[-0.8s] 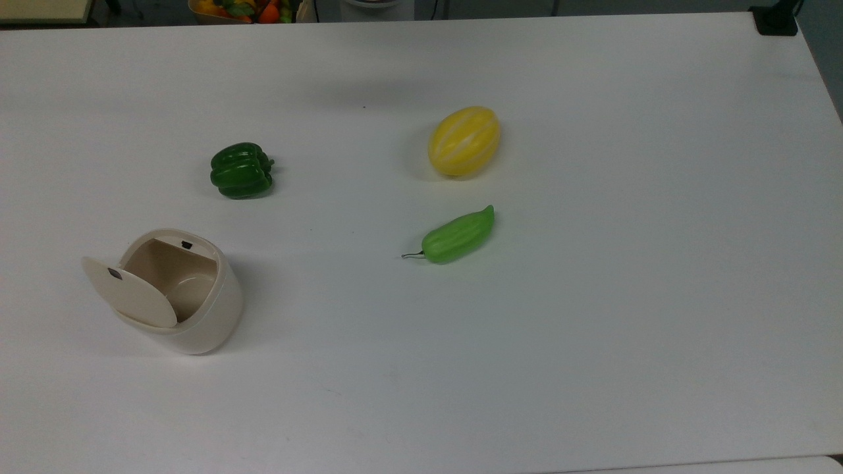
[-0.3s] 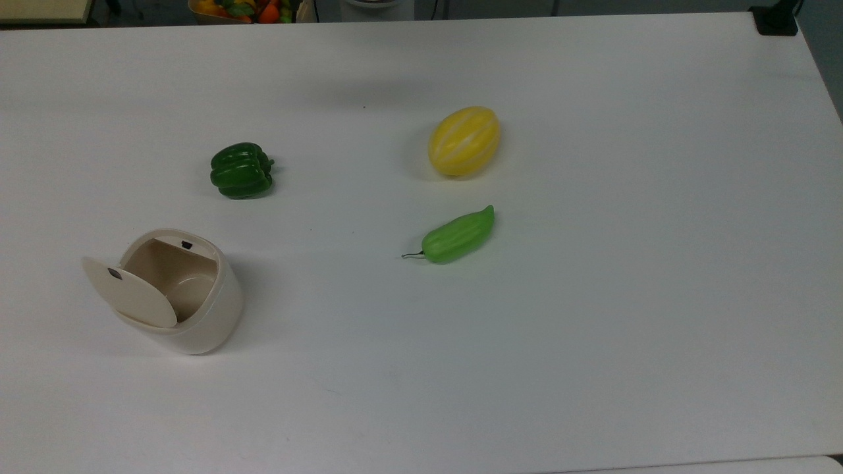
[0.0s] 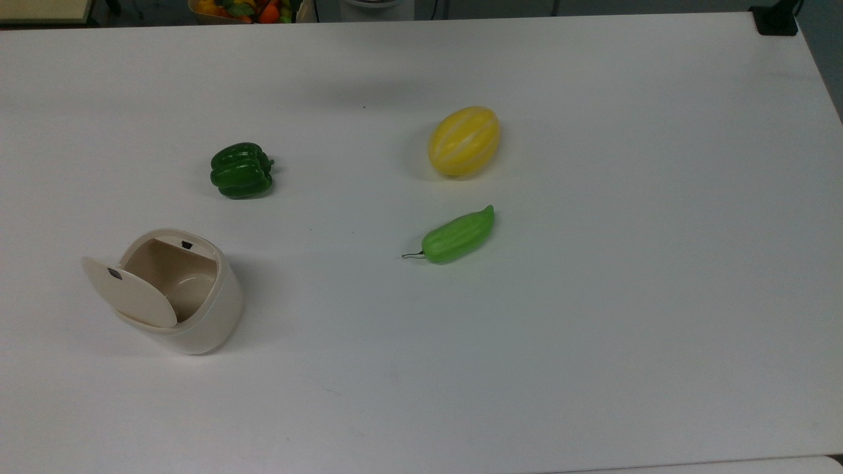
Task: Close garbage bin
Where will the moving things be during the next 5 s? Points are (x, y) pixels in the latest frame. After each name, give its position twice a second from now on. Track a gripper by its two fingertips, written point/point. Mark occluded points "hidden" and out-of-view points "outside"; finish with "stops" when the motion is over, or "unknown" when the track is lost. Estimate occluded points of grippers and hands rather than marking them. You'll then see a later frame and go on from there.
gripper: (226, 2)/(295, 7) (237, 14)/(306, 19) (241, 15)/(309, 20) (263, 26)/(294, 29) (257, 57)/(257, 57) (190, 89)/(191, 89) (128, 124)/(129, 124) (88, 192)/(89, 192) (88, 243)/(88, 243) (106, 276)/(106, 276) (90, 275)/(91, 275)

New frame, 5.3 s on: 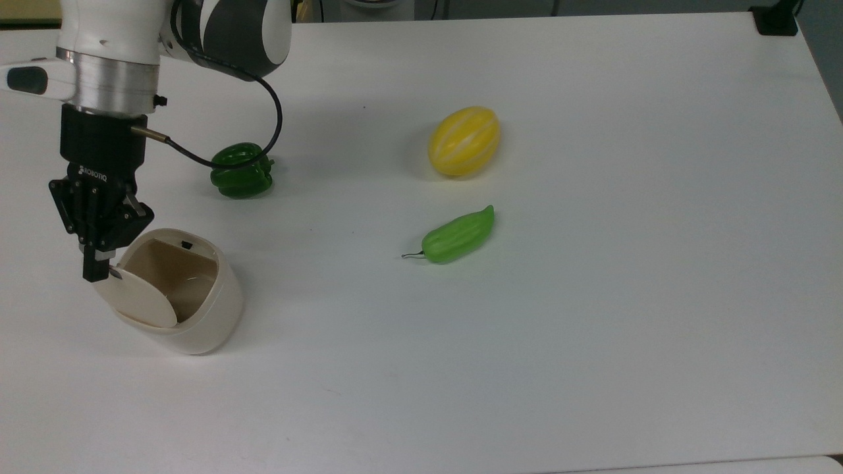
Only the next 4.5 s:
beige garbage bin lid: (132, 292) (146, 281) (163, 279) stops
gripper: (96, 279)/(97, 279) (133, 278)/(134, 278) (176, 268)/(177, 269) (188, 269)/(188, 269) (187, 269)/(188, 269) (196, 230)/(196, 230) (266, 147)/(267, 147) (306, 76)/(308, 77) (300, 36)/(328, 38) (268, 23)/(333, 28)

